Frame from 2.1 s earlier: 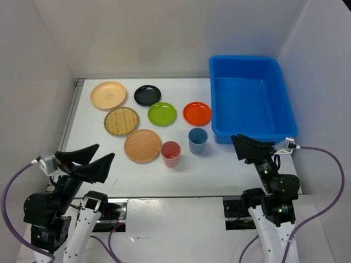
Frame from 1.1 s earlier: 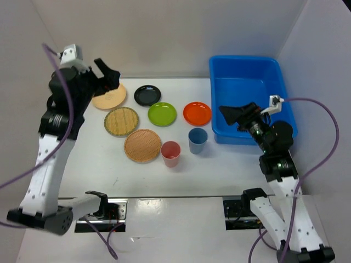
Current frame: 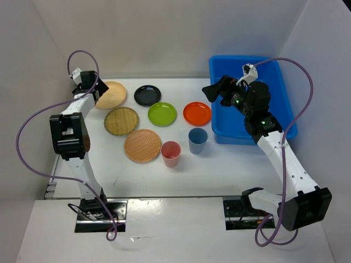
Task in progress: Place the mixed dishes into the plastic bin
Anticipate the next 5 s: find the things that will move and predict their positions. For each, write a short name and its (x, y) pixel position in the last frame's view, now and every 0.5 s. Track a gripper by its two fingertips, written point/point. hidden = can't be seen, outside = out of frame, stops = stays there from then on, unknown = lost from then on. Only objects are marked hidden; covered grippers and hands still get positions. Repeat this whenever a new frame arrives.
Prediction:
beige plastic plate: (109, 95) (109, 95) (108, 95) (107, 92) (108, 83) (121, 85) (141, 105) (147, 109) (168, 97) (233, 69) (239, 81)
robot's left gripper: (90, 99)/(102, 88) (84, 108)/(94, 97) (88, 110)/(95, 103) (92, 103)/(92, 103) (84, 85)/(84, 85) (103, 93)/(103, 93) (118, 104)/(118, 104) (121, 108)/(122, 108) (91, 115)/(107, 107) (100, 121)/(113, 108) (91, 131)/(101, 117)
robot's right gripper: (204, 88)/(219, 91) (203, 86)/(218, 89) (201, 87)/(216, 89) (197, 88)/(212, 90) (181, 98)/(194, 97) (176, 94)/(187, 92) (154, 107)/(165, 104) (152, 105)/(157, 104) (177, 86)/(183, 87) (246, 64)/(250, 70) (244, 87)/(248, 92)

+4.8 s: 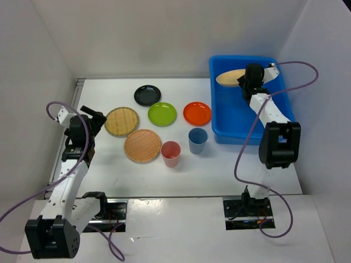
beige plastic plate: (235, 78) (243, 85) (241, 85) (240, 88) stops
green-rimmed bamboo plate: (122, 121) (122, 121) (122, 121) (122, 121) (125, 120) (127, 119) (126, 105) (130, 99) (135, 101) (139, 103) (174, 76)
robot's left gripper: (90, 128)/(100, 113) (94, 135)/(104, 121) (98, 139)/(108, 126) (102, 132)/(111, 121) (110, 125)/(113, 120) (114, 125)/(115, 123) (106, 105)/(106, 105) (114, 98)/(114, 98) (121, 102)/(121, 102) (122, 110)/(125, 106) (117, 110)/(123, 105)
robot's right gripper: (244, 79)/(247, 84) (253, 86)/(256, 91) (243, 82)/(252, 94) (235, 74)/(243, 88) (220, 71)/(227, 82) (202, 71)/(211, 79) (174, 86)/(183, 89) (153, 98)/(161, 98) (147, 102)/(149, 102) (147, 100)/(147, 100) (184, 72)/(185, 72)

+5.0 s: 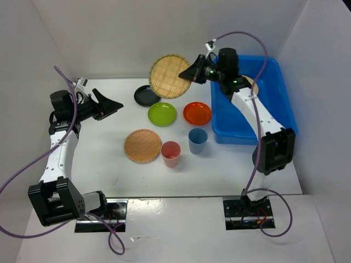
green-rimmed bamboo plate: (171, 76) (214, 76) (244, 78) (241, 83) (239, 87) stops
brown woven plate: (143, 146) (143, 146) (143, 146) (143, 146) (143, 146) (143, 146) (146, 145) (146, 140) (132, 114) (138, 108) (141, 103)
robot's left gripper: (117, 109)/(122, 105) (108, 127)/(119, 118) (104, 136)/(115, 125) (112, 141)/(125, 131) (115, 146)/(128, 136) (120, 152)/(132, 142) (132, 146)/(134, 144) (130, 137)/(130, 137) (116, 113)/(116, 113) (119, 107)/(119, 107) (118, 107)/(118, 107)
robot's right gripper: (179, 76)/(179, 76) (241, 73)/(241, 73) (249, 84)/(250, 85) (246, 90)/(246, 90) (240, 84)/(245, 98) (247, 77)/(252, 93) (236, 74)/(243, 87) (213, 78)/(223, 86) (182, 84)/(191, 87) (149, 101)/(158, 101) (149, 102)/(149, 102)

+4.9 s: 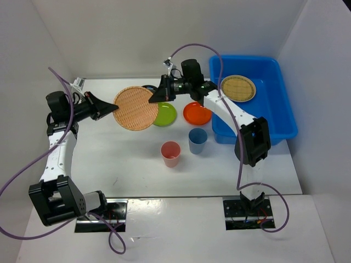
brown woven plate: (135, 108) (163, 86) (202, 81) (238, 83) (239, 86) stops
green plate: (162, 114) (162, 114) (162, 114) (162, 114) (162, 114) (163, 114) (164, 113) (164, 108) (162, 87) (167, 99) (171, 106)
robot's left gripper: (118, 106)/(118, 106) (116, 113)/(120, 107) (110, 115)/(118, 105) (110, 113)/(119, 103) (123, 109)/(133, 100) (141, 122)/(149, 115) (152, 120)/(158, 114) (154, 117)/(154, 117) (149, 89)/(149, 89) (154, 105)/(154, 105) (159, 108)/(159, 108)
robot's right gripper: (149, 102)/(149, 102) (162, 92)/(162, 92) (246, 63)/(246, 63) (246, 91)/(246, 91) (243, 80)/(248, 95) (240, 74)/(247, 88) (240, 81)/(250, 94) (227, 87)/(238, 97) (186, 99)/(198, 102) (175, 99)/(187, 101) (178, 100)/(180, 100)

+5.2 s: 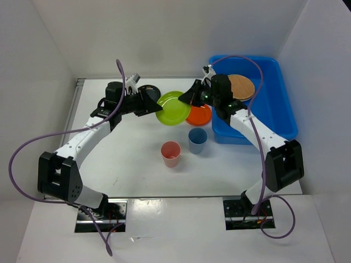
green plate: (173, 108) (232, 77) (238, 89) stops
black plate: (148, 95) (148, 95) (148, 95) (148, 95) (148, 95) (149, 95) (149, 94) (144, 89) (145, 88) (147, 96) (154, 101)
robot's left gripper: (158, 109)/(162, 108) (129, 101)/(141, 93) (124, 109)/(133, 98) (125, 103)/(133, 92) (132, 100)/(137, 89) (139, 101)/(141, 97) (138, 104)/(138, 104) (134, 93)/(134, 93) (132, 91)/(132, 91) (133, 97)/(133, 97) (140, 101)/(140, 101)
robot's right gripper: (180, 98)/(180, 98) (245, 74)/(246, 75) (249, 91)/(249, 91) (244, 78)/(251, 92) (244, 77)/(251, 91) (233, 79)/(242, 91) (221, 77)/(232, 86) (212, 79)/(224, 82) (200, 86)/(211, 91) (173, 92)/(183, 93) (160, 95)/(171, 95)

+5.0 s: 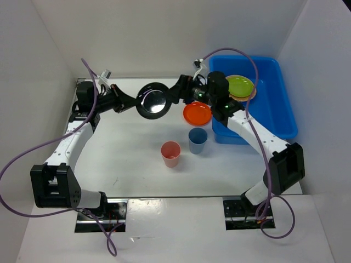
black plate: (154, 101) (156, 101) (217, 72) (246, 85) (241, 87) (239, 86) (239, 86) (239, 86) (239, 86) hidden (239, 86)
orange plate: (197, 113) (197, 113) (197, 113) (197, 113) (197, 113) (197, 113) (197, 113) (190, 116) (178, 101) stops
robot's left gripper: (140, 101)/(140, 101) (140, 103)/(142, 102) (138, 102)/(148, 97) (158, 112)/(168, 106) (168, 112)/(178, 107) (174, 110)/(183, 106) (183, 113)/(193, 109) (185, 113)/(185, 113) (155, 92)/(155, 92) (161, 98)/(161, 98) (162, 96)/(162, 96)
robot's right gripper: (162, 95)/(173, 94) (163, 96)/(164, 96) (222, 72)/(223, 72) (251, 90)/(252, 91) (246, 85)/(248, 91) (244, 83)/(252, 96) (244, 80)/(253, 94) (243, 76)/(253, 89) (211, 79)/(222, 85) (186, 79)/(197, 81) (185, 90)/(196, 92)

